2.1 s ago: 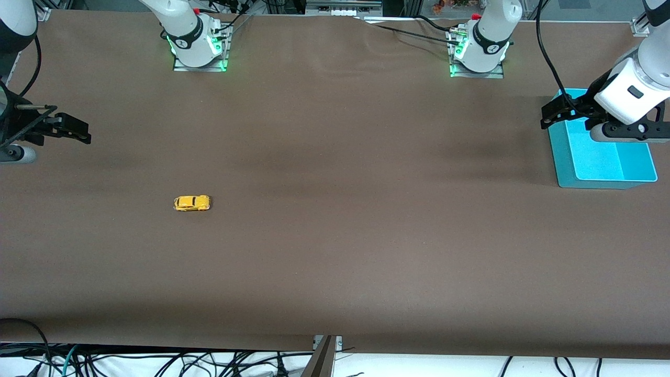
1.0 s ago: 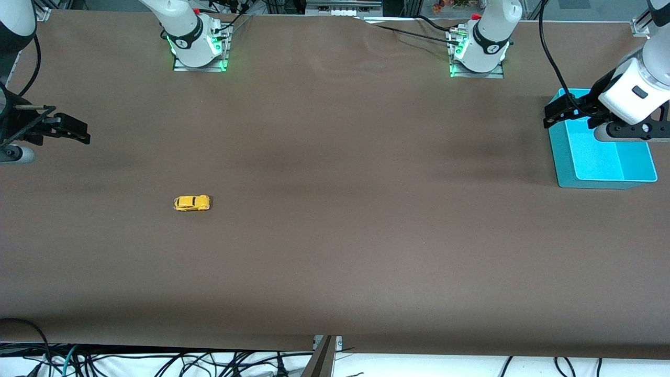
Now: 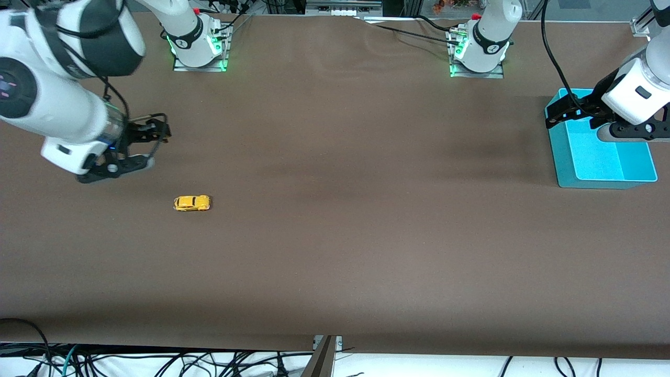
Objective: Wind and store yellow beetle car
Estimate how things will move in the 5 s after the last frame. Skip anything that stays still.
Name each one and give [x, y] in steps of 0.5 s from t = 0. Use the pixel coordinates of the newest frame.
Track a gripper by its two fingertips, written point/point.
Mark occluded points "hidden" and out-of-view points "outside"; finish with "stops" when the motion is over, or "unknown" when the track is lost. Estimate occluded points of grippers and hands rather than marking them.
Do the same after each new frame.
yellow beetle toy car: [193, 203] [193, 203] [193, 203] [193, 203] [193, 203] [193, 203] [194, 203] [200, 199] [206, 195] [191, 196] [174, 197]
robot's right gripper: [124, 149]/[162, 139] [150, 169]/[180, 150] [167, 188]/[183, 161] [176, 200]/[185, 173] [180, 211]/[184, 184] [183, 214]/[186, 188] [186, 209]/[187, 197] [189, 206]/[190, 194] [199, 200]/[201, 188] [197, 200]/[198, 188] [167, 203]/[168, 191]

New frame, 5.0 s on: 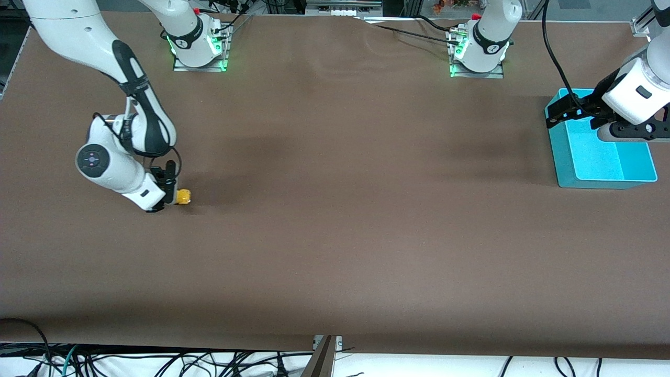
yellow beetle toy car: [174, 197] [164, 198] [153, 199] [214, 199] [299, 200] [376, 201] [418, 201] stops
robot's left gripper: [550, 124]/[589, 124] [550, 124]/[589, 124] [550, 124]/[589, 124] [550, 124]/[589, 124] [550, 124]/[589, 124] [550, 124]/[590, 124] [555, 124]/[595, 124] [548, 127]/[587, 128] [518, 149]/[556, 152] [475, 180]/[508, 186] [440, 185]/[468, 200]
robot's right gripper: [166, 203]/[167, 191] [141, 204]/[142, 193] [137, 206]/[139, 193] [132, 214]/[136, 188] [130, 216]/[134, 190] [128, 218]/[133, 191] [122, 222]/[129, 195] [93, 220]/[114, 192] [77, 188]/[113, 170] [76, 168]/[115, 156] [66, 168]/[108, 157]

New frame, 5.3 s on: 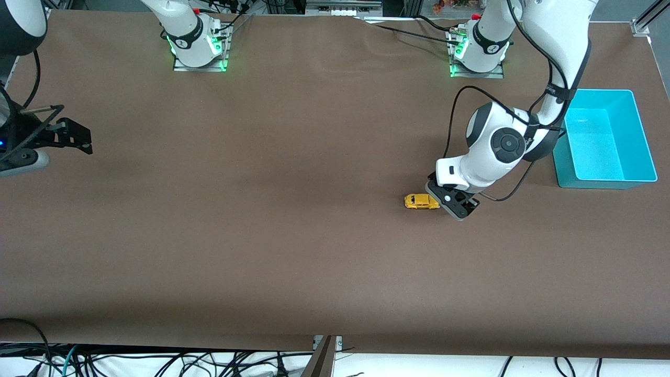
yellow beetle toy car: [422, 201] [422, 201] [422, 201] [427, 205] [498, 185] [558, 143] [587, 118] [583, 120] stops
robot's left gripper: [434, 187]/[455, 208] [421, 184]/[433, 209] [417, 187]/[425, 211] [424, 197]/[428, 209] [498, 180]/[503, 194] [561, 136]/[564, 150] [591, 111]/[591, 123] [585, 115]/[585, 127] [585, 112]/[585, 135] [620, 118]/[620, 145] [626, 125]/[635, 156]
robot's right gripper: [42, 160]/[88, 150] [36, 151]/[84, 142] [26, 140]/[73, 136] [27, 136]/[72, 135] [31, 138]/[76, 137] stops

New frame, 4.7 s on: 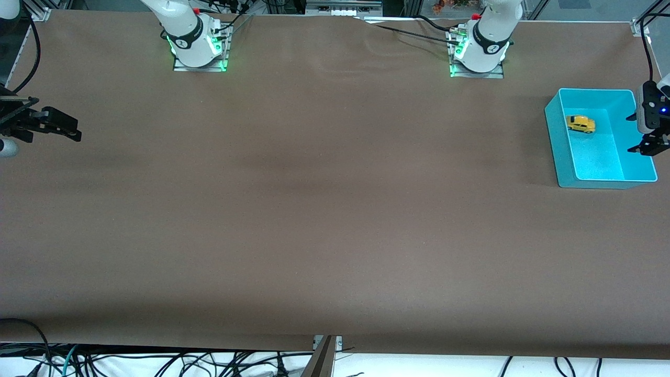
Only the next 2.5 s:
robot's left gripper: [629, 121]/[631, 150] [619, 126]/[638, 157] [580, 125]/[615, 145] [550, 132]/[589, 137] [542, 137]/[582, 136] [549, 131]/[591, 131]

